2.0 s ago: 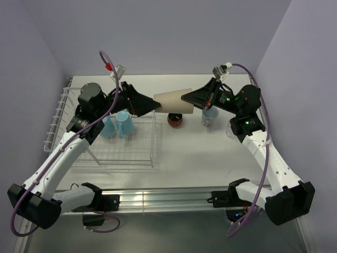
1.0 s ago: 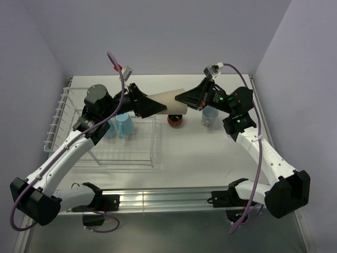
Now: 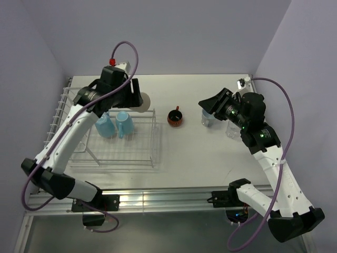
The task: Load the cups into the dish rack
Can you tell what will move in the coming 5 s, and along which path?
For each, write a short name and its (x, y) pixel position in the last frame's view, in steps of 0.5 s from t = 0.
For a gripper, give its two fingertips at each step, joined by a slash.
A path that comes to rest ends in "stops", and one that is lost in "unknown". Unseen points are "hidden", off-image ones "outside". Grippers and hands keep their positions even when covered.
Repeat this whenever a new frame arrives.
beige tumbler: (138, 101) (135, 106) (138, 108) (140, 113) (141, 114) (141, 115) (141, 116) (141, 118) (142, 120) stops
robot's left gripper: (127, 102)/(142, 101) (125, 106)/(139, 106) (128, 108)/(143, 108) (131, 114)/(145, 116) (132, 117)/(146, 118) (133, 119)/(146, 120) (132, 119)/(146, 121) (134, 121)/(147, 123) (135, 119)/(148, 121) (134, 119)/(149, 122) (133, 115)/(151, 118)
robot's right gripper: (200, 102)/(205, 105) (201, 104)/(207, 108) (200, 108)/(206, 111) (200, 110)/(206, 113) (199, 112)/(206, 115) stops

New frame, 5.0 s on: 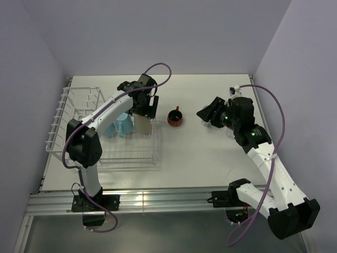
grey-blue footed mug: (209, 116) (209, 116) (209, 116) (209, 116) (208, 116) (205, 112) (192, 108) (177, 114) (175, 109) (171, 108) (169, 108)
robot's left gripper: (133, 115)/(151, 118) (131, 106)/(150, 109) (127, 94)/(147, 96) (121, 88)/(143, 90) (123, 95)/(144, 97) (123, 97)/(144, 99) (140, 100)/(157, 103) (150, 97)/(164, 102) (155, 100)/(167, 106) (160, 104)/(171, 110) (162, 107)/(173, 113)
robot's right gripper: (198, 113)/(205, 116) (200, 112)/(207, 115) (205, 106)/(214, 109) (202, 106)/(210, 108) (200, 113)/(206, 114) (205, 113)/(205, 113) (192, 100)/(192, 100) (178, 108)/(178, 108) (177, 102)/(177, 102) (174, 102)/(173, 102) (172, 102)/(172, 102)

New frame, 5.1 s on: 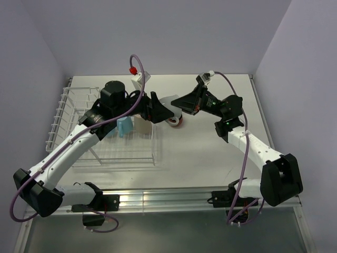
grey-blue footed mug: (169, 108) (169, 108) (167, 109) (158, 113) (137, 121) (124, 133) (119, 140) (114, 142) stops
robot's left gripper: (163, 108)/(174, 114) (164, 109)/(173, 114) (162, 111)/(172, 115) (151, 113)/(164, 117) (125, 125)/(141, 126) (114, 139)/(131, 138) (110, 147)/(127, 144) (107, 148)/(122, 144) stops
robot's right gripper: (171, 102)/(171, 102) (170, 102)/(170, 103) (172, 101)/(172, 103) (180, 101)/(183, 103) (189, 106)/(193, 108) (189, 107)/(193, 110) (187, 110)/(191, 112) (187, 112)/(191, 114) stops

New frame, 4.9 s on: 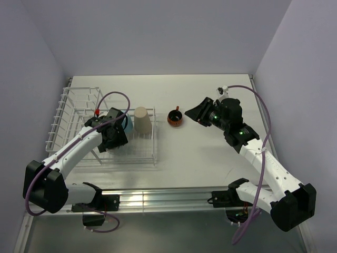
clear glass: hidden hidden hidden hidden hidden (234, 129) (234, 129) (234, 129) (231, 126) (206, 119) (173, 116)
robot's left gripper: (106, 150)/(121, 144) (104, 150)/(122, 144) (104, 150)/(121, 143) (105, 150)/(123, 144) (106, 150)/(124, 144) (114, 139)/(133, 134) (122, 129)/(142, 125) (126, 125)/(145, 123) (127, 127)/(147, 125) (143, 121)/(159, 121) (155, 112)/(166, 117)
robot's right gripper: (186, 112)/(190, 115) (186, 112)/(190, 115) (186, 112)/(190, 114) (186, 112)/(190, 114) (186, 113)/(191, 115) (199, 108)/(206, 110) (226, 116)/(234, 120) (227, 122)/(234, 126) (228, 127)/(228, 127) (202, 108)/(202, 109) (168, 113)/(168, 114)

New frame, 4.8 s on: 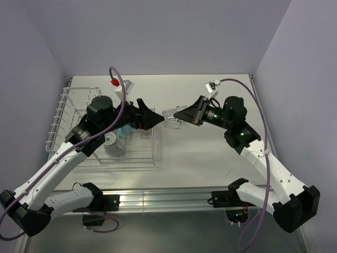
grey-blue footed mug: (114, 145) (114, 145) (114, 145) (114, 145) (114, 145) (114, 145) (113, 145) (113, 145) (110, 144) (109, 144) (107, 144)
clear glass: (176, 118) (169, 115) (165, 113) (163, 118) (161, 122) (143, 119) (137, 129) (132, 139) (127, 141) stops
robot's left gripper: (151, 115)/(163, 118) (153, 110)/(164, 115) (152, 108)/(163, 114) (158, 114)/(167, 121) (158, 118)/(165, 124) (141, 123)/(153, 126) (123, 137)/(138, 137) (126, 140)/(140, 140) (119, 141)/(134, 140) stops
robot's right gripper: (175, 114)/(175, 114) (166, 110)/(166, 111) (167, 109)/(167, 109) (163, 115)/(163, 116) (162, 117)/(161, 118) (175, 109)/(177, 111) (181, 113)/(186, 116) (181, 114)/(185, 116) (179, 115)/(184, 117) stops

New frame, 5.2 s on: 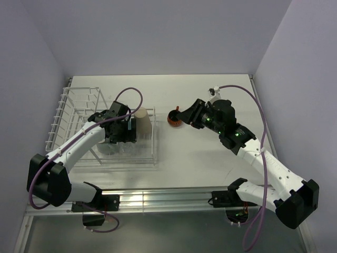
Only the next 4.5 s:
small orange mug: (175, 118) (175, 118) (175, 118) (175, 118) (175, 118) (175, 118) (176, 119) (176, 115) (179, 111) (180, 112)
robot's left gripper: (116, 142)/(134, 141) (117, 141)/(135, 141) (117, 136)/(135, 135) (115, 121)/(134, 120) (115, 120)/(135, 119) (116, 121)/(135, 120) (116, 122)/(135, 121) (125, 119)/(143, 119) (141, 108)/(155, 113) (156, 109)/(168, 121)
robot's right gripper: (177, 115)/(182, 117) (177, 115)/(182, 118) (176, 113)/(182, 116) (172, 107)/(178, 108) (170, 115)/(175, 116) (167, 118)/(172, 119) (169, 121)/(169, 121) (169, 110)/(169, 110) (175, 106)/(175, 107) (179, 107)/(179, 107)

